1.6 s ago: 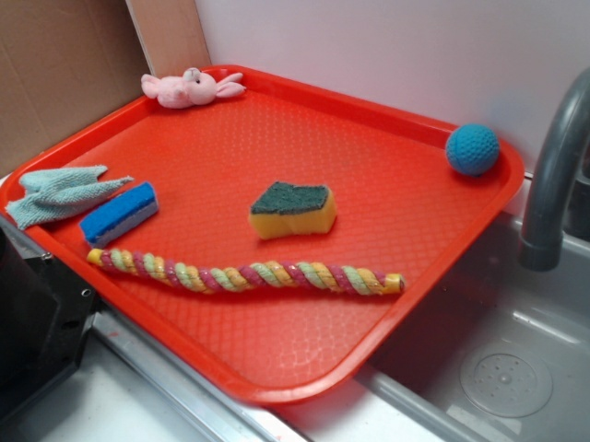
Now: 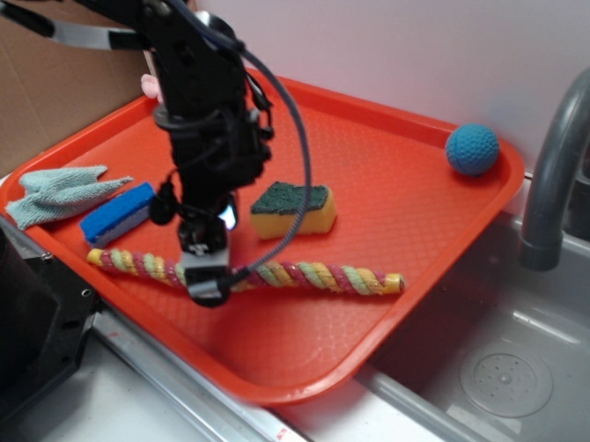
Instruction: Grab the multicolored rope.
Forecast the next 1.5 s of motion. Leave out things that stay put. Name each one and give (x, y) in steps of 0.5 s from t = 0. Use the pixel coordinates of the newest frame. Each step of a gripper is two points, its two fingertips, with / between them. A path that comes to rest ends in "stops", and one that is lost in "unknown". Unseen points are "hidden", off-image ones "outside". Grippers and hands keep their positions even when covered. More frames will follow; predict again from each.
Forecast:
multicolored rope: (244, 275) (244, 275) (230, 258) (195, 218)
yellow and green sponge: (292, 211) (314, 212) (327, 212) (326, 211)
robot's right gripper: (236, 238)/(228, 294) (281, 268)/(268, 324) (274, 278)/(268, 309) (202, 223)/(203, 245)

